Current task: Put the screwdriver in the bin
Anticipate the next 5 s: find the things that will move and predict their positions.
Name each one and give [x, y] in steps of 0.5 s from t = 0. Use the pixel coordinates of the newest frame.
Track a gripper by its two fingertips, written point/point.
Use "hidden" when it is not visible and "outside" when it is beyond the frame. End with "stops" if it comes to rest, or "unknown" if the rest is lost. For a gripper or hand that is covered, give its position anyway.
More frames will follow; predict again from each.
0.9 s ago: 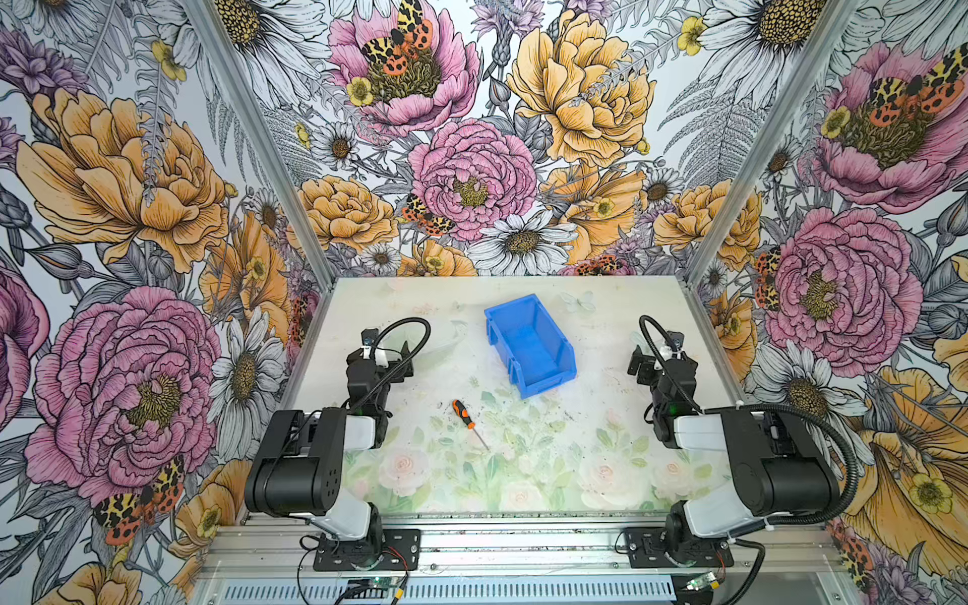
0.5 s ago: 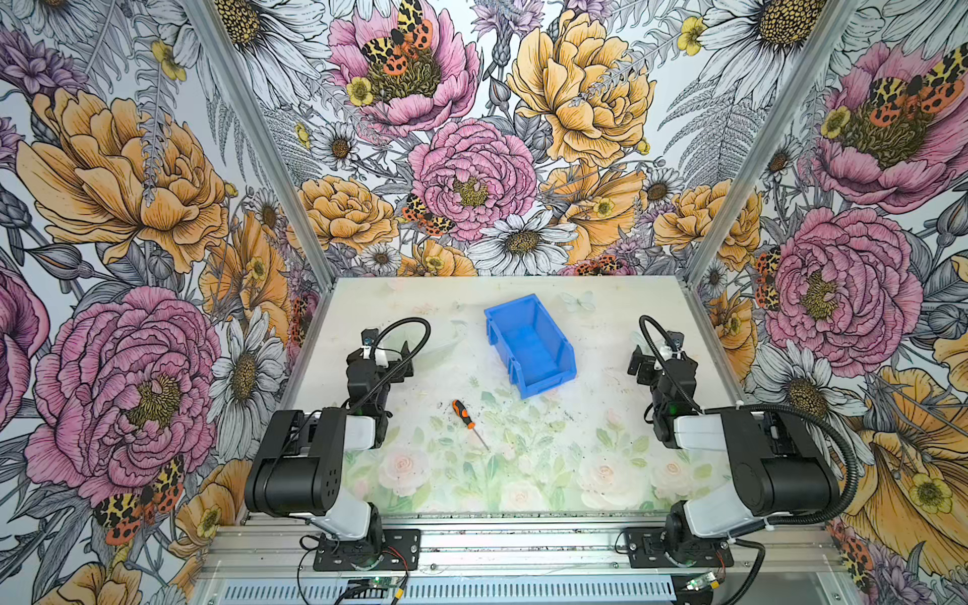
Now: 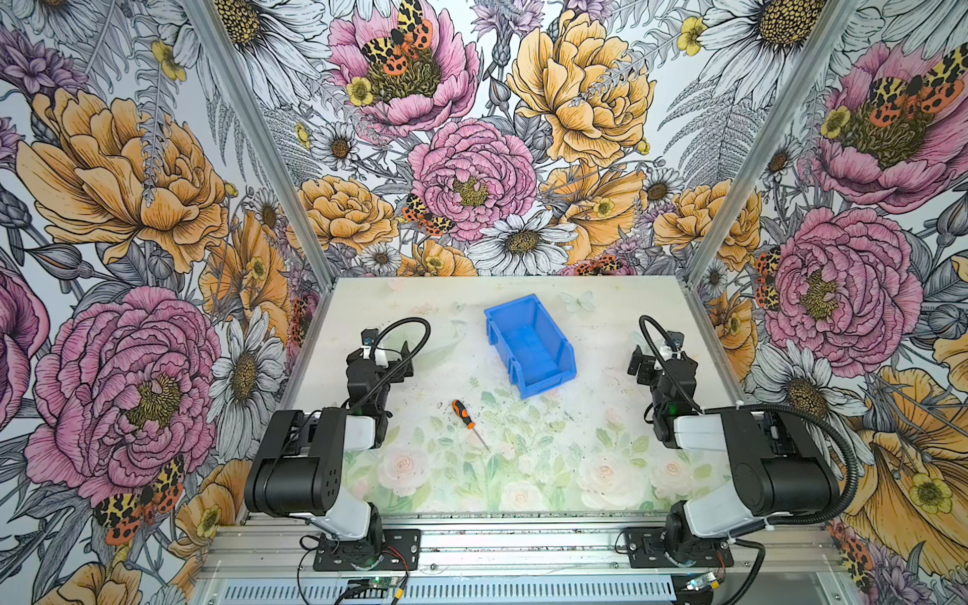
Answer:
orange and black screwdriver: [467, 420] [467, 420] [467, 420] [467, 420] [467, 420] [467, 420] [467, 420] [467, 420] [469, 420] [473, 410] [486, 366]
left gripper: [371, 346]/[405, 343] [371, 346]/[405, 343] [363, 342]/[399, 338] [366, 331]/[401, 328] [395, 354]/[428, 348] [430, 394]/[458, 382] [446, 411]/[469, 399] [453, 416]/[472, 406] [460, 414]/[471, 410] [464, 404]/[474, 400] [476, 362]/[487, 357]
right gripper: [635, 348]/[669, 349] [635, 349]/[669, 351] [641, 330]/[675, 333] [638, 328]/[670, 331] [615, 342]/[628, 355] [595, 352]/[597, 371] [590, 354]/[592, 374] [590, 354]/[593, 374] [591, 354]/[593, 374] [595, 351]/[597, 372] [599, 345]/[602, 366]

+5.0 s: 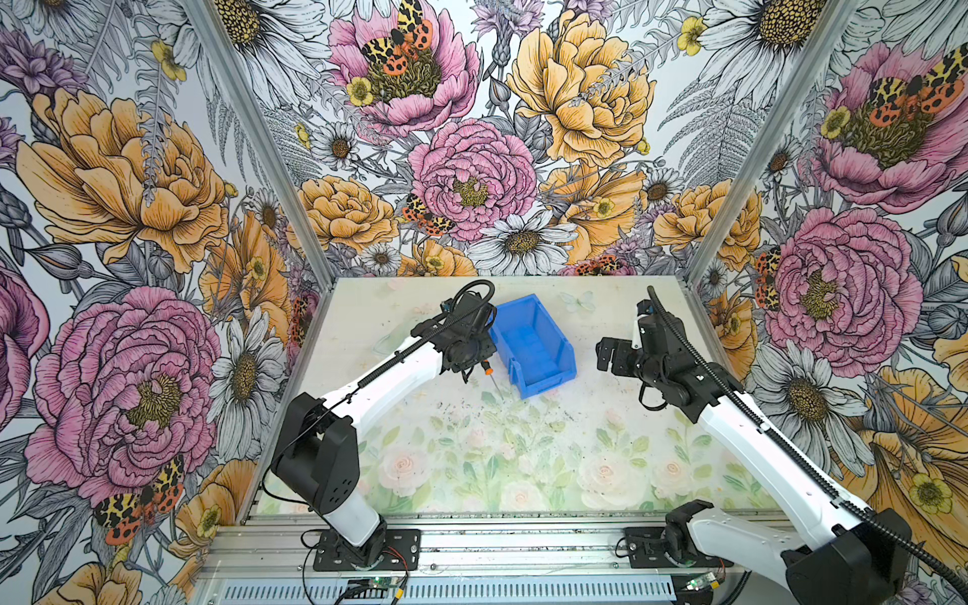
orange and black screwdriver: [486, 366] [506, 336] [509, 335] [513, 336] [521, 345] [528, 348] stops
left gripper: [476, 361]/[487, 357] [497, 333]/[507, 327] [500, 332]/[511, 326] [501, 332]/[513, 325] [495, 335]/[517, 322] [487, 329]/[513, 315] [445, 328]/[472, 319] [389, 334]/[419, 330] [375, 342]/[409, 338] [369, 348]/[404, 345] [368, 348]/[402, 345]
right gripper: [599, 345]/[602, 366] [601, 342]/[604, 363] [602, 341]/[606, 362] [607, 338]/[610, 361] [619, 334]/[622, 357] [633, 338]/[634, 361] [646, 357]/[653, 374] [647, 368]/[670, 377] [631, 363]/[662, 365] [630, 347]/[663, 350] [629, 345]/[662, 348]

